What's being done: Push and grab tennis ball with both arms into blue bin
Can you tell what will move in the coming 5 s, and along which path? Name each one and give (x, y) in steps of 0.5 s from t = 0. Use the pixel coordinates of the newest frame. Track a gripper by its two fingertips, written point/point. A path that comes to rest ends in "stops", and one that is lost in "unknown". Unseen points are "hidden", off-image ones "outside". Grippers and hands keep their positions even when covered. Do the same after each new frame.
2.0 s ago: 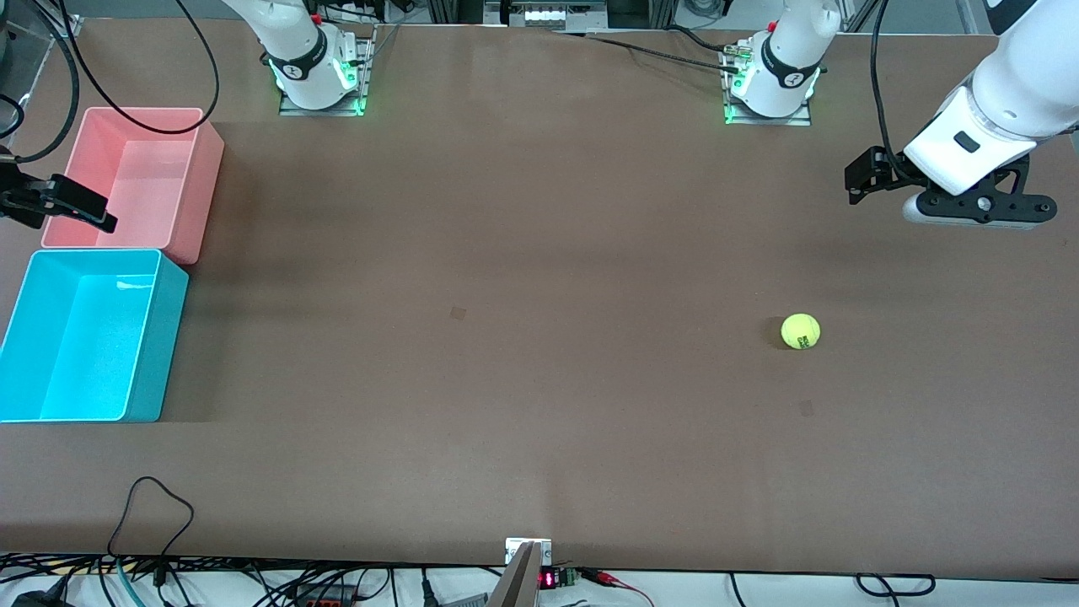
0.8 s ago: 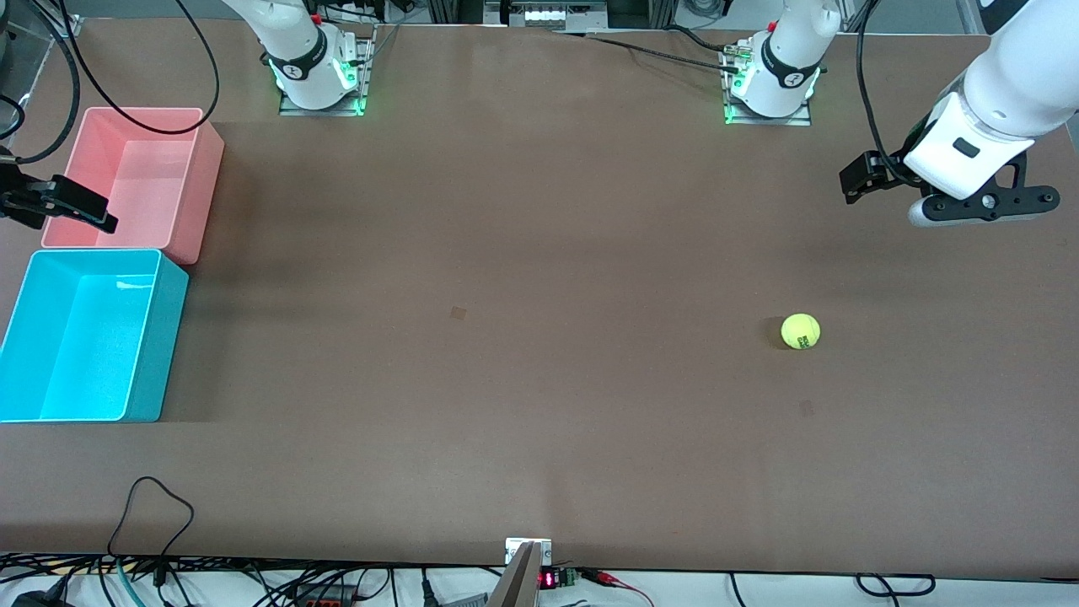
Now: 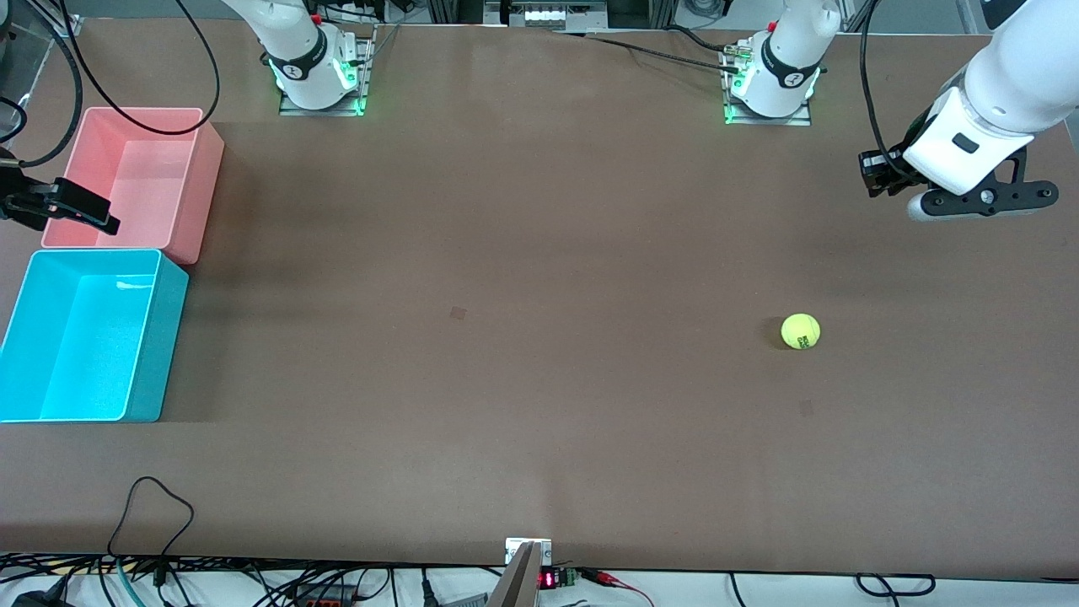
yellow tennis ball: (801, 332) (801, 332) (801, 332) (801, 332) (801, 332) (801, 332) (801, 332) (793, 332) (739, 329) (641, 321) (566, 306)
robot's left gripper: (871, 190)/(889, 189) (889, 188)/(890, 188) (883, 186)/(883, 186) (894, 199)/(895, 199) (886, 259)/(887, 260) (888, 296)/(888, 296) (868, 323)/(868, 324) (839, 330)/(839, 330) (759, 324)/(759, 324) (731, 312)/(731, 313) (794, 298)/(794, 298)

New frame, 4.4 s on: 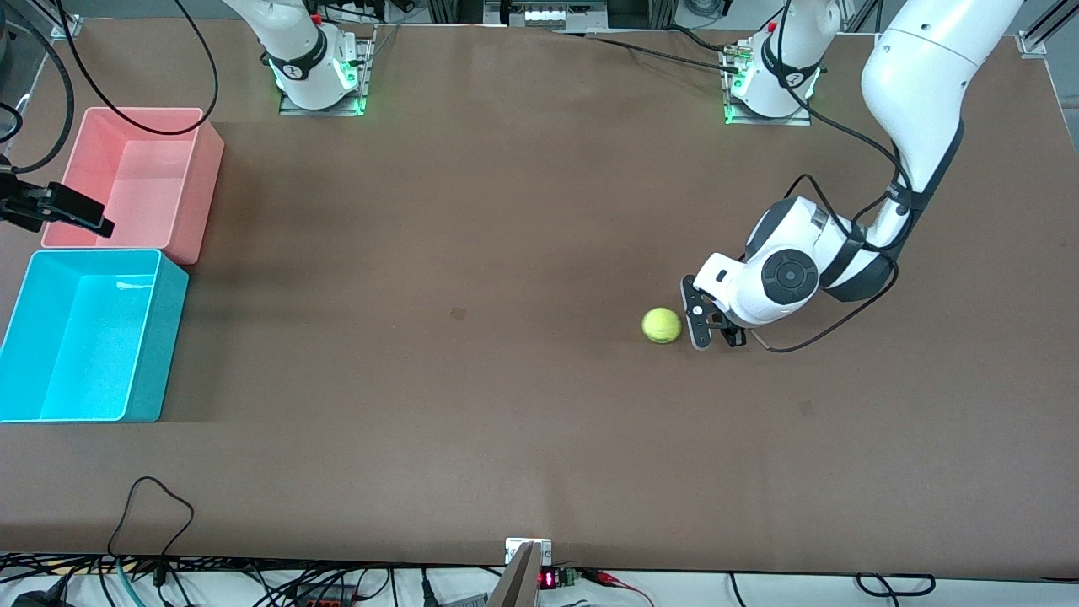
yellow tennis ball: (661, 325) (585, 310) (510, 295) (444, 280) (426, 268) stops
robot's left gripper: (720, 316)/(720, 316) (776, 302)/(776, 303) (836, 290)/(838, 293) (854, 247)/(881, 267) (880, 250)/(942, 279) (892, 245)/(958, 254) (891, 224)/(958, 229) (885, 224)/(952, 230) (877, 219)/(945, 226) stops
robot's right gripper: (42, 226)/(108, 231) (58, 233)/(122, 237) (98, 243)/(160, 244) (172, 251)/(227, 249) (229, 262)/(281, 255) (301, 260)/(349, 253) (360, 253)/(405, 252) (379, 258)/(422, 256) (386, 263)/(429, 261) (391, 268)/(433, 263) (395, 266)/(437, 260)

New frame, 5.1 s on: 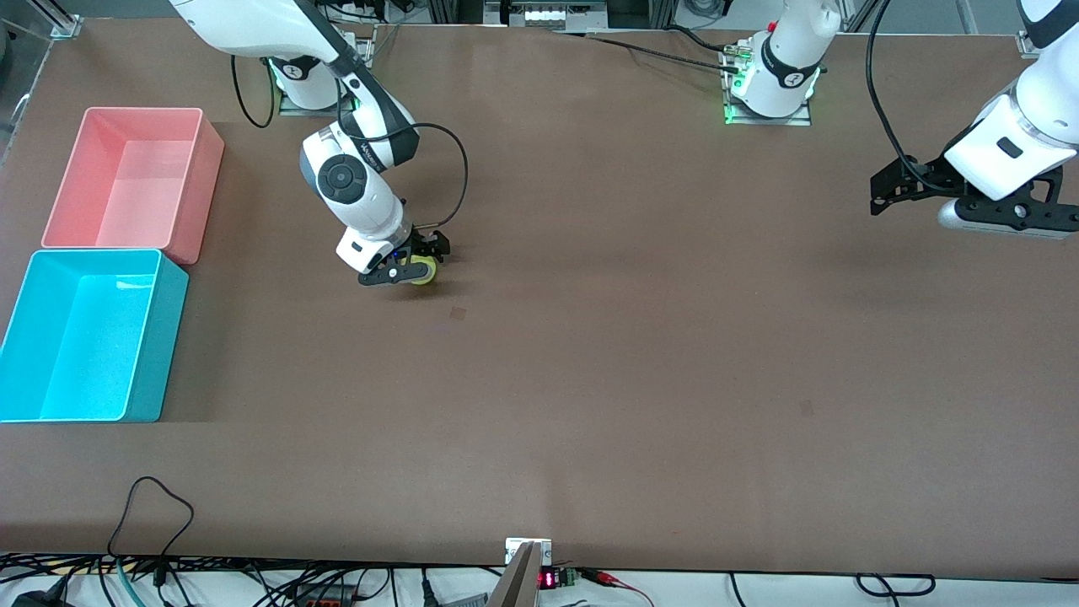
yellow tennis ball: (418, 266) (418, 266) (418, 266) (418, 266) (418, 266) (418, 266) (385, 265) (279, 262) (174, 259) (126, 264) (110, 270)
robot's right gripper: (396, 266)/(438, 259) (397, 267)/(438, 259) (398, 269)/(439, 261) (398, 271)/(439, 262) (399, 274)/(440, 265) (407, 276)/(436, 269) (402, 283)/(431, 276) (312, 286)/(346, 282) (160, 268)/(197, 266) (114, 267)/(147, 265) (99, 274)/(131, 272)

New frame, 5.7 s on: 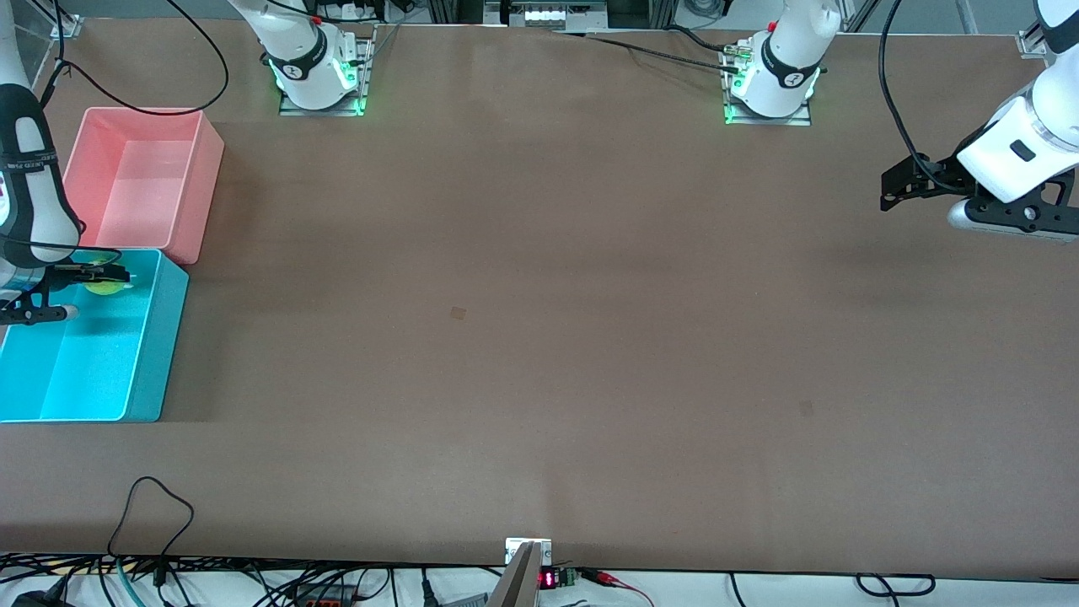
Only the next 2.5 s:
robot's right gripper: (96, 279)/(126, 277) (104, 280)/(135, 278) (80, 290)/(125, 286) (26, 321)/(81, 315) (16, 312)/(81, 302) (80, 242)/(152, 234)

